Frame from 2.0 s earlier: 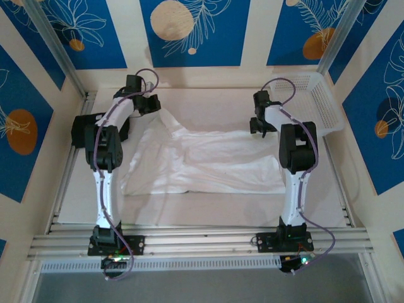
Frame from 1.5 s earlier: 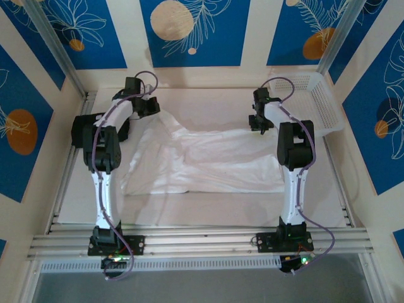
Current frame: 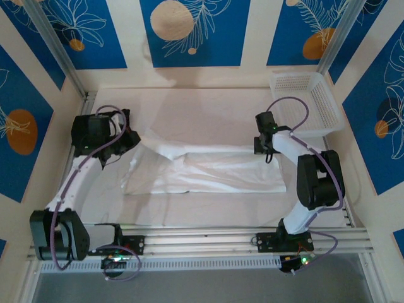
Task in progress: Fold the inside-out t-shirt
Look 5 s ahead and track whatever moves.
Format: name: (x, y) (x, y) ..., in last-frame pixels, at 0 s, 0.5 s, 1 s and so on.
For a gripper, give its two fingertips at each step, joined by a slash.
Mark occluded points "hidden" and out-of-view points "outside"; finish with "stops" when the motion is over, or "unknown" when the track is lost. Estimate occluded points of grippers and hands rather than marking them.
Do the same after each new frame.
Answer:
white t-shirt with black print: (199, 167) (199, 169) (199, 169) (199, 169) (199, 169) (199, 169) (199, 169) (199, 169) (199, 169) (199, 169) (183, 162)
robot's left gripper: (139, 137)/(139, 137) (143, 158)/(143, 158) (144, 158)/(144, 158) (145, 157)/(145, 157) (143, 155)/(143, 155) (140, 159)/(140, 159) (127, 167)/(138, 159) (130, 163)/(148, 154) (144, 161)/(157, 158) (154, 160)/(154, 160) (130, 144)/(130, 144)
robot's right gripper: (266, 148)/(266, 148) (250, 157)/(260, 155) (174, 174)/(185, 160) (168, 166)/(176, 155) (175, 158)/(175, 158) (179, 165)/(180, 164) (175, 176)/(180, 168) (176, 169)/(180, 166) (176, 169)/(180, 167) (176, 166)/(183, 162) (199, 157)/(207, 154)

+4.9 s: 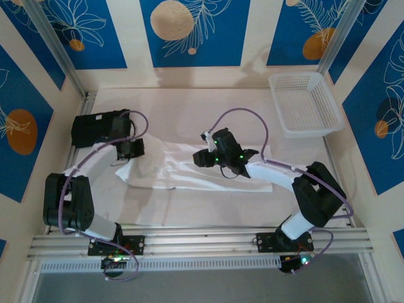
white t-shirt with black print: (191, 165) (151, 153) (165, 155) (165, 155) (170, 157) (174, 160) (186, 165) (188, 164) stops
robot's left gripper: (139, 151)/(140, 151) (110, 118)/(110, 118) (186, 146)/(199, 151) (157, 149)/(172, 150) (168, 155)/(172, 155) (180, 158)/(180, 159) (208, 183)/(212, 185) (194, 156)/(202, 159) (177, 159)/(188, 158) (174, 162)/(185, 162) (172, 164)/(183, 164)
robot's right gripper: (194, 157)/(203, 153) (209, 153)/(218, 151) (224, 149)/(233, 148) (196, 141)/(205, 141) (182, 141)/(186, 141) (194, 135)/(194, 135) (209, 141)/(212, 142) (216, 150)/(222, 151) (199, 164)/(206, 164) (195, 166)/(205, 164) (209, 168)/(209, 168)

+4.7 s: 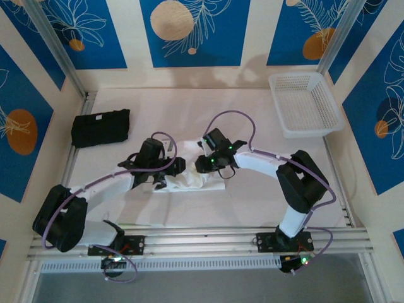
white t-shirt with black print: (188, 165) (190, 167) (192, 169) (194, 169) (196, 170) (197, 169) (198, 169) (198, 169) (196, 168) (192, 166) (196, 170)
robot's left gripper: (173, 164)/(183, 164) (172, 165)/(183, 165) (172, 167)/(183, 168) (171, 167)/(183, 168) (168, 164)/(181, 164) (167, 163)/(180, 164) (166, 164)/(179, 165) (165, 152)/(181, 151) (164, 153)/(178, 150) (161, 177)/(174, 175) (163, 162)/(178, 160)
robot's right gripper: (198, 168)/(203, 167) (223, 177)/(224, 177) (222, 172)/(232, 173) (231, 172)/(233, 172) (222, 150)/(231, 151) (224, 142)/(224, 142) (227, 140)/(229, 140) (230, 143)/(238, 143) (226, 177)/(234, 178) (213, 148)/(221, 148) (216, 137)/(228, 138)

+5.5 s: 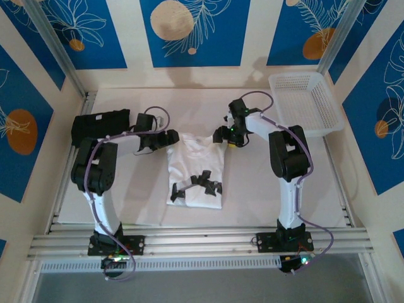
white t-shirt with black print: (196, 170) (196, 170) (198, 164) (198, 132) (197, 117) (194, 149) (195, 153) (195, 148) stops
robot's left gripper: (166, 143)/(178, 139) (175, 144)/(181, 142) (178, 142)/(179, 142) (174, 113)/(175, 112) (171, 94)/(171, 94) (173, 148)/(173, 148) (173, 140)/(173, 140) (173, 133)/(174, 133) (160, 138)/(171, 133) (165, 147)/(175, 142) (176, 147)/(183, 144)
robot's right gripper: (215, 143)/(228, 145) (212, 143)/(221, 145) (216, 142)/(217, 142) (217, 109)/(218, 110) (222, 93)/(222, 93) (212, 153)/(213, 153) (218, 146)/(218, 146) (215, 135)/(218, 136) (221, 137)/(230, 139) (218, 146)/(224, 148) (218, 149)/(222, 150)

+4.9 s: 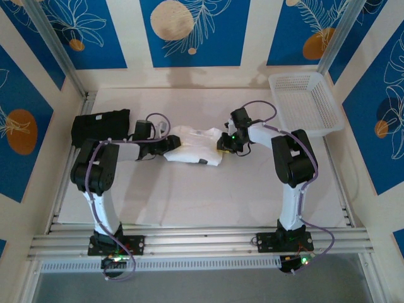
white t-shirt with black print: (194, 146) (196, 145) (193, 145) (170, 136) (138, 117) (117, 105) (111, 111) (106, 117) (105, 119) (104, 121) (103, 122)
robot's left gripper: (175, 147)/(182, 143) (182, 145)/(183, 145) (177, 139)/(177, 139) (159, 123)/(160, 123) (132, 98)/(133, 99) (113, 81)/(114, 81) (103, 82)/(104, 82) (91, 113)/(92, 112) (79, 127)/(93, 122) (82, 110)/(100, 103) (92, 128)/(109, 121)
robot's right gripper: (218, 149)/(222, 150) (219, 148)/(223, 149) (220, 135)/(231, 136) (213, 150)/(225, 147) (214, 148)/(227, 145) (214, 148)/(227, 144) (214, 150)/(227, 147) (214, 152)/(227, 148) stops

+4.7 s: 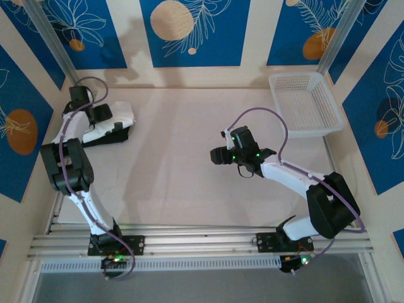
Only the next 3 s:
robot's left gripper: (89, 120)/(106, 113) (88, 122)/(106, 113) (105, 145)/(124, 136) (106, 151)/(129, 147) (112, 149)/(135, 147) (116, 146)/(138, 146) (116, 146)/(138, 146)
robot's right gripper: (213, 154)/(226, 150) (214, 153)/(228, 149) (234, 136)/(258, 132) (266, 149)/(288, 153) (260, 144)/(282, 146) (258, 143)/(278, 144) (257, 141)/(277, 142)

